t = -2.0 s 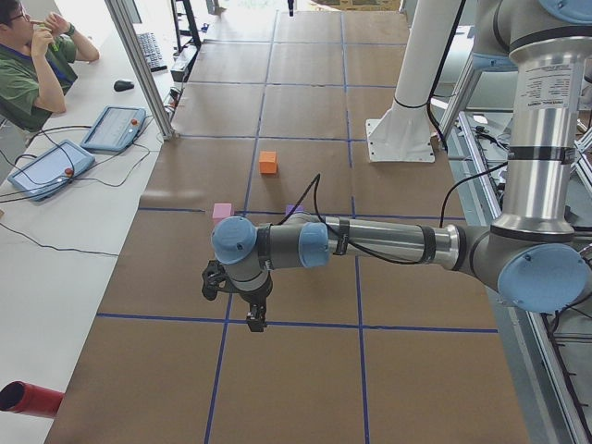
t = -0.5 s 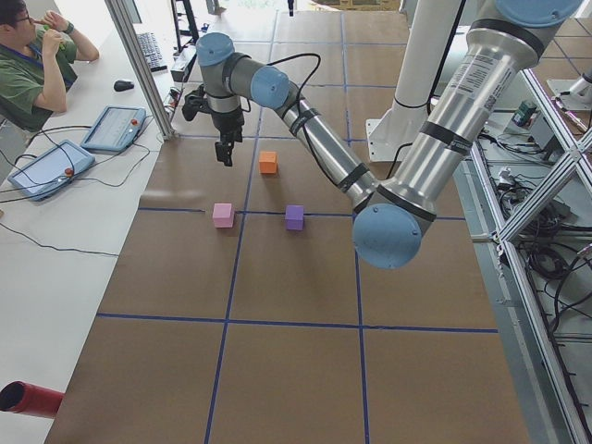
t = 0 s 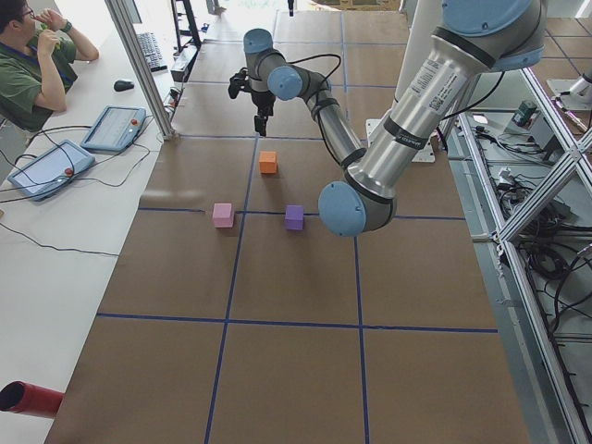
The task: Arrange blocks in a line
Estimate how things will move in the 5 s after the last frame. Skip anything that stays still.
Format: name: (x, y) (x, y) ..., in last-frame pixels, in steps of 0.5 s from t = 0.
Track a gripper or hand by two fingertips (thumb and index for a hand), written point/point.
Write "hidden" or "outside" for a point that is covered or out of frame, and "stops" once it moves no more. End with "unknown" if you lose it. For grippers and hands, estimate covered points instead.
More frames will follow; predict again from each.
orange block: (268, 163) (268, 163) (268, 163) (268, 163) (268, 163) (268, 163) (268, 162) (266, 157) (260, 164) (257, 177) (258, 190)
left gripper: (263, 136)/(258, 131) (261, 146)/(257, 141) (259, 156)/(256, 151) (258, 163)/(256, 158) (262, 164)/(261, 159) (267, 166)/(266, 160) (267, 166)/(266, 160) (266, 162)/(264, 156) (259, 170)/(257, 164) (255, 184)/(252, 177) (256, 196)/(254, 190)
hand on the right: (41, 20)/(33, 17) (44, 21)/(37, 16) (47, 22)/(40, 15) (50, 22)/(43, 14) stops

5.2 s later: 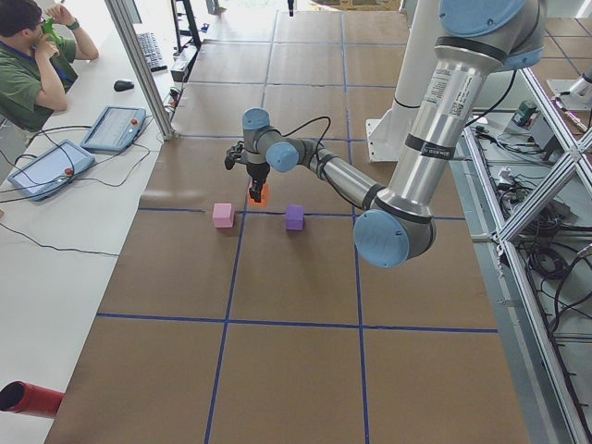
orange block: (258, 195) (258, 202) (258, 207) (259, 211) (259, 214) stops
left gripper: (257, 202)/(254, 195) (258, 209)/(255, 202) (258, 213)/(256, 207) (258, 218)/(256, 211) (258, 220)/(256, 214) (258, 220)/(256, 214) (258, 220)/(255, 214) (238, 216)/(235, 210) (222, 229)/(220, 224) (221, 265)/(220, 259) (219, 300)/(221, 294)
hand on the left: (42, 38)/(49, 35) (42, 38)/(49, 35) (42, 38)/(49, 35) (42, 38)/(50, 35) (44, 39)/(51, 36) (46, 40)/(53, 37) (48, 41)/(54, 38) (49, 43)/(56, 39) (51, 41)/(57, 38) (53, 36)/(59, 33) (55, 32)/(61, 29)

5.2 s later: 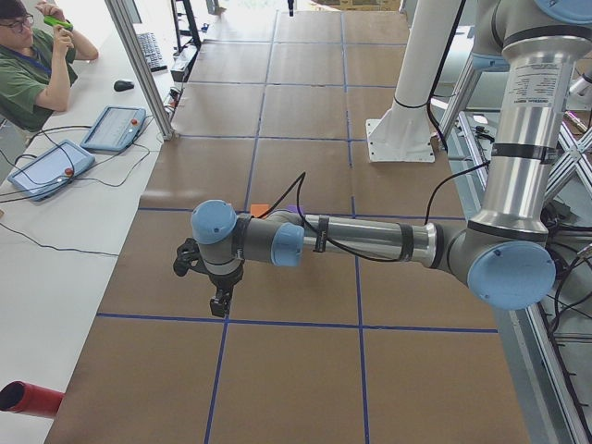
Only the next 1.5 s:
left gripper: (218, 316)/(221, 310) (225, 324)/(228, 317) (232, 332)/(234, 325) (237, 338)/(239, 330)

